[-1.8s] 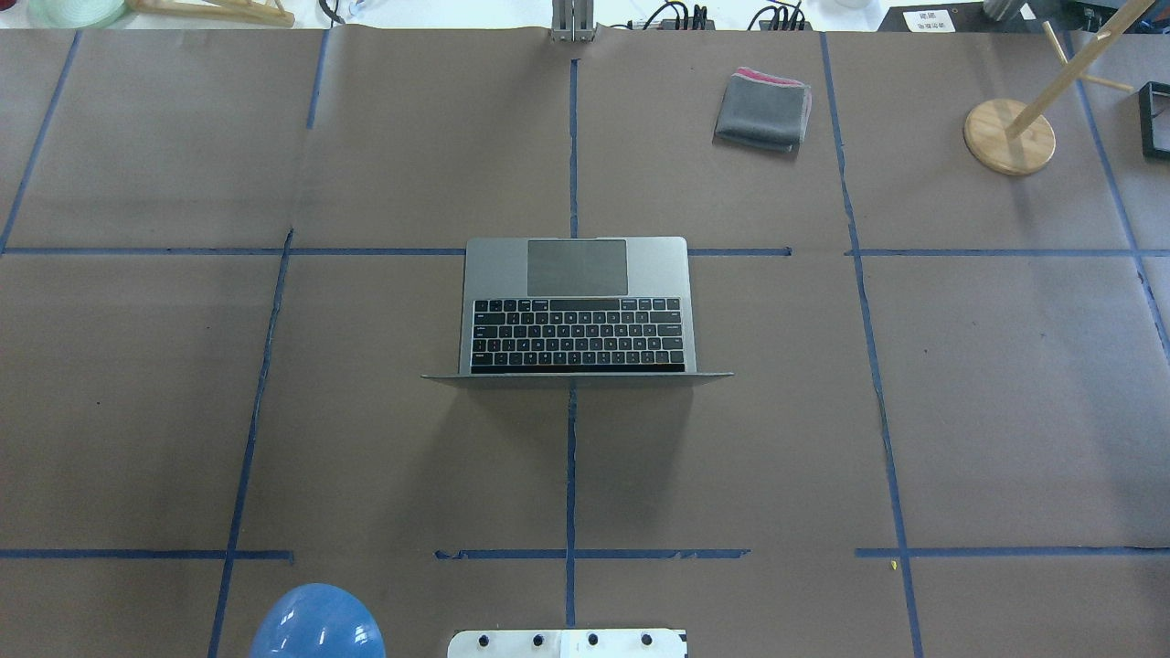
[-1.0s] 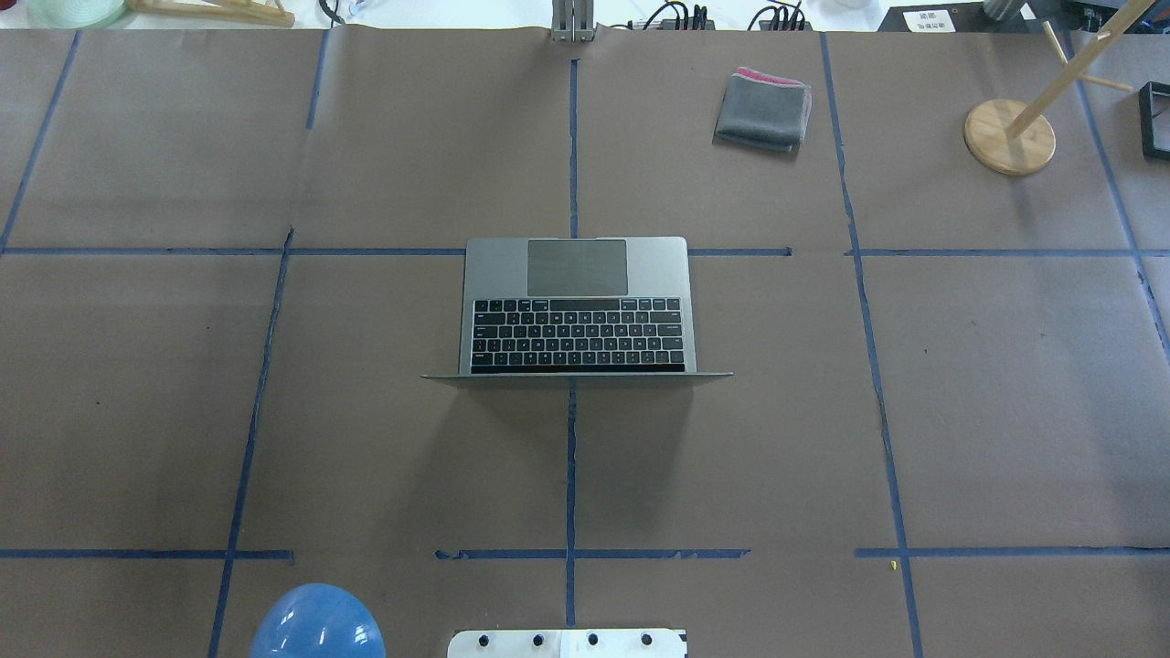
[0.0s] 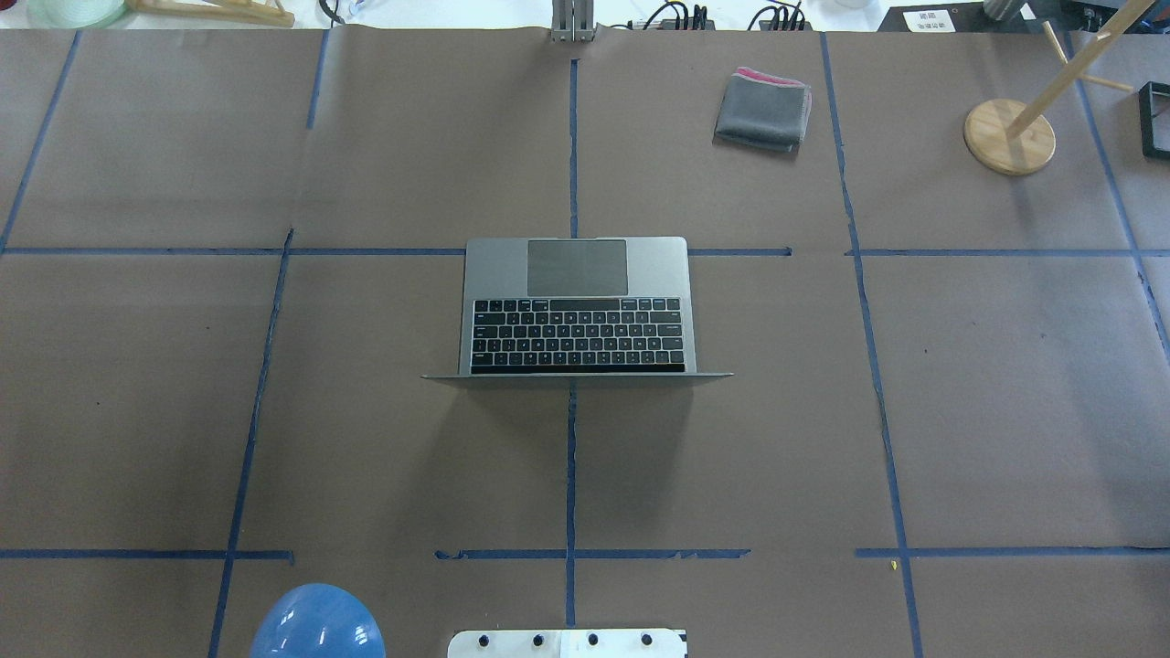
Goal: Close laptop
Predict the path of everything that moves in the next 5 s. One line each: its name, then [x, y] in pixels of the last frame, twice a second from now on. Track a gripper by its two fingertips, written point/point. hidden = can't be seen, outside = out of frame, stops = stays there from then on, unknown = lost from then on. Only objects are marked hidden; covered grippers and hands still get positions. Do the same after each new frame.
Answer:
robot's left gripper: outside outside outside/[71, 183] [224, 321]/[301, 278] [411, 424]/[415, 423] [487, 498]/[488, 498] [513, 511]/[514, 511] [523, 491]/[524, 491] [519, 471]/[520, 470] [508, 426]/[509, 426] [501, 370]/[502, 370]
robot's right gripper: outside outside outside [1089, 272]/[1135, 282] [945, 374]/[946, 374] [836, 458]/[837, 458] [718, 501]/[718, 501] [682, 484]/[682, 484] [672, 448]/[672, 448] [675, 411]/[675, 411] [679, 359]/[679, 359]

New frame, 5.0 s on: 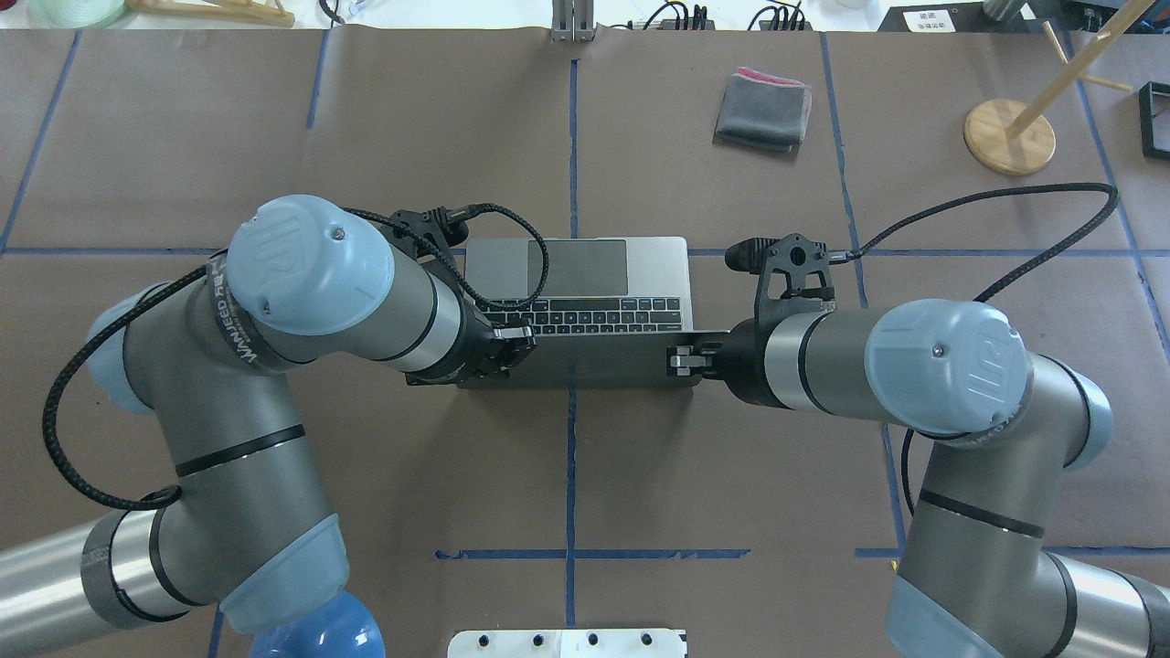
robot's left gripper: [501, 371]/[502, 371] [500, 324]/[501, 324] [503, 288]/[504, 288] [502, 274]/[503, 274] [500, 275]/[501, 275] [492, 257]/[492, 257] [389, 224]/[425, 211] [160, 170]/[228, 161] outside outside outside
robot's right gripper: [678, 360]/[678, 360] [664, 305]/[664, 305] [659, 279]/[659, 279] [657, 265]/[657, 265] [672, 236]/[672, 236] [686, 217]/[686, 217] [755, 200]/[773, 204] [896, 211]/[967, 201] [1082, 221]/[1154, 200] outside outside

